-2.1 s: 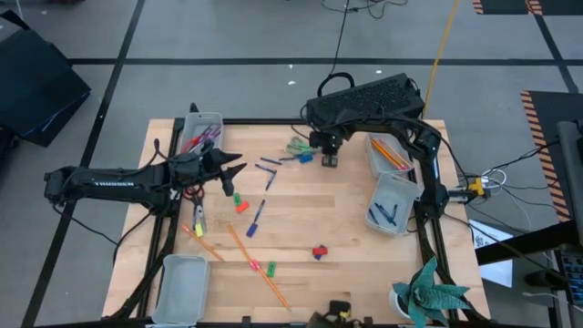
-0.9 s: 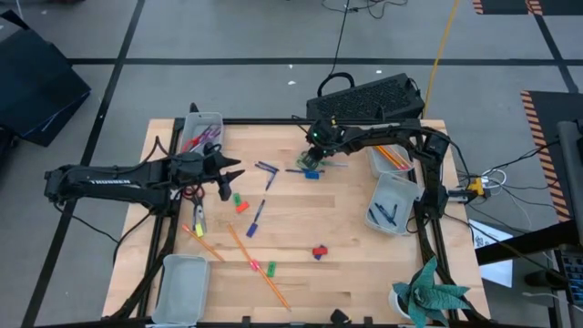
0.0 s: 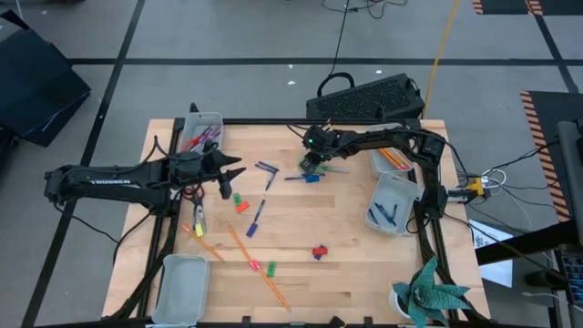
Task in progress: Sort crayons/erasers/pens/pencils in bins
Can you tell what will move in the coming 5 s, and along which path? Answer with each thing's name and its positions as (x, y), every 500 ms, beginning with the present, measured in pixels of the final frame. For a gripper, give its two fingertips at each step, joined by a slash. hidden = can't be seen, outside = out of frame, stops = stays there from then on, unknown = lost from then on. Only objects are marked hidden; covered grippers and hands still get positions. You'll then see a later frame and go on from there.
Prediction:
green-handled scissors: (322, 168) (317, 162) (298, 156) (296, 158) (293, 159) (290, 157) (260, 133) (212, 95) hidden hidden hidden
robot's left gripper: (243, 159)/(246, 168) (242, 157)/(247, 169) (259, 157)/(265, 175) (280, 158)/(286, 177) (290, 147)/(299, 166) (293, 152)/(294, 154) (264, 127)/(265, 129) (214, 99)/(216, 99) (214, 103)/(216, 104) (209, 118)/(211, 119) (198, 126)/(206, 127)
robot's right gripper: (313, 161)/(315, 159) (307, 151)/(308, 150) (290, 141)/(290, 140) (294, 148)/(295, 146) (292, 152)/(293, 151) (290, 156)/(292, 153) (290, 171)/(299, 155) (291, 178)/(297, 162) (294, 194)/(298, 178) (297, 199)/(301, 183) (296, 199)/(301, 183)

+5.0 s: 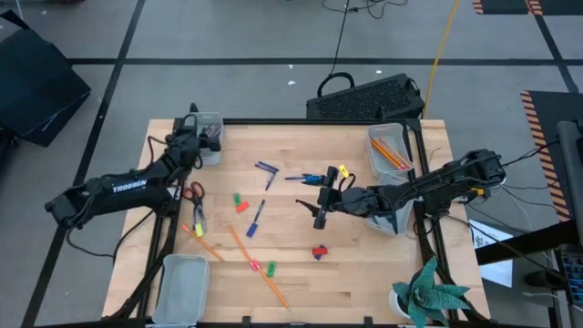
red and black scissors: (197, 204) (197, 204) (197, 204) (197, 204) (197, 204) (198, 204) (200, 201) (218, 198) (222, 173) (207, 142) (204, 134)
yellow eraser: (199, 230) (199, 230) (199, 230) (199, 230) (199, 230) (199, 230) (184, 225) stops
indigo crayon: (194, 218) (194, 218) (194, 218) (194, 218) (194, 218) (193, 218) (186, 209) stops
robot's left gripper: (198, 126)/(206, 127) (200, 123)/(213, 127) (230, 177)/(239, 186) (198, 194)/(211, 200) (198, 188)/(210, 192) (206, 192)/(211, 193) (214, 191)/(216, 192) (236, 187)/(236, 188) (251, 165)/(251, 166) (211, 120)/(212, 121) (210, 126)/(211, 126)

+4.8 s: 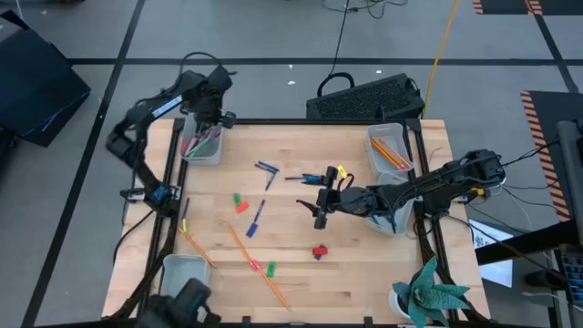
robot's left gripper: (211, 124)/(212, 124) (205, 127)/(208, 128) (204, 141)/(214, 145) (200, 195)/(209, 201) (193, 202)/(202, 206) (186, 193)/(195, 198) (187, 195)/(195, 200) (199, 200)/(204, 202) (209, 206)/(209, 205) (188, 200)/(188, 200) (181, 202)/(181, 202)
robot's right gripper: (297, 200)/(301, 184) (300, 215)/(302, 198) (303, 215)/(304, 199) (313, 222)/(314, 207) (315, 223)/(315, 207) (312, 223)/(313, 207) (311, 222)/(313, 206) stops

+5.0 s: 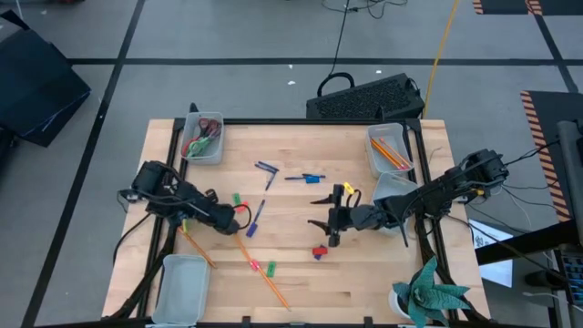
yellow eraser: (184, 225) (184, 225) (185, 227) hidden hidden hidden hidden hidden hidden hidden (176, 282)
robot's left gripper: (181, 202)/(181, 202) (182, 203)/(182, 202) (201, 206)/(202, 205) (187, 227)/(191, 226) (178, 226)/(191, 225) (187, 227)/(195, 225) (193, 224)/(195, 224) (220, 243)/(222, 244) (189, 290)/(191, 291) (182, 286)/(184, 287) (170, 281)/(177, 284)
robot's right gripper: (308, 220)/(310, 204) (311, 224)/(312, 208) (312, 225)/(313, 209) (315, 225)/(316, 209) (318, 225)/(319, 210) (316, 225)/(317, 209) (336, 213)/(338, 197) (339, 214)/(341, 198) (337, 220)/(338, 203) (338, 223)/(339, 206) (337, 226)/(337, 209)

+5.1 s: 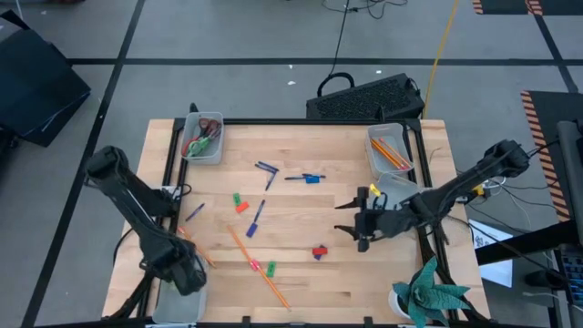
orange eraser: (242, 207) (242, 207) hidden hidden hidden hidden hidden (218, 287) stops
robot's left gripper: (169, 280)/(178, 284) (229, 220)/(236, 227) (242, 197)/(251, 204) (240, 204)/(246, 211) (237, 209)/(242, 214) (242, 208)/(243, 210) (239, 230)/(241, 232) (198, 266)/(200, 268) (223, 278)/(224, 280) (225, 283)/(226, 286) (216, 280)/(223, 288)
robot's right gripper: (335, 225)/(335, 209) (325, 236)/(322, 217) (326, 250)/(321, 229) (325, 251)/(321, 229) (325, 251)/(321, 229) (326, 251)/(321, 230) (325, 250)/(321, 228) (322, 244)/(319, 222) (322, 243)/(319, 221) (320, 237)/(318, 216) (321, 237)/(319, 216)

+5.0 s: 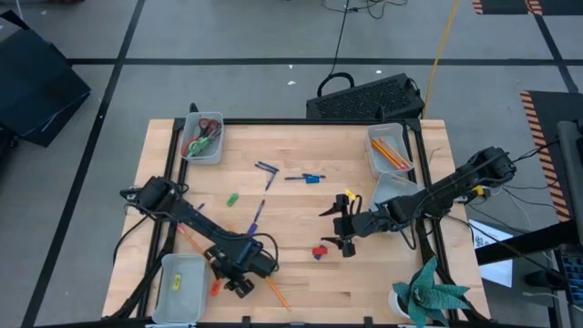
robot's left gripper: (216, 280)/(223, 288) (212, 283)/(218, 289) (215, 287)/(222, 294) (217, 278)/(223, 285) (216, 274)/(222, 280) (211, 283)/(218, 290) (207, 286)/(217, 298) (225, 284)/(235, 296) (222, 282)/(231, 294) (219, 280)/(227, 300) (212, 281)/(217, 301)

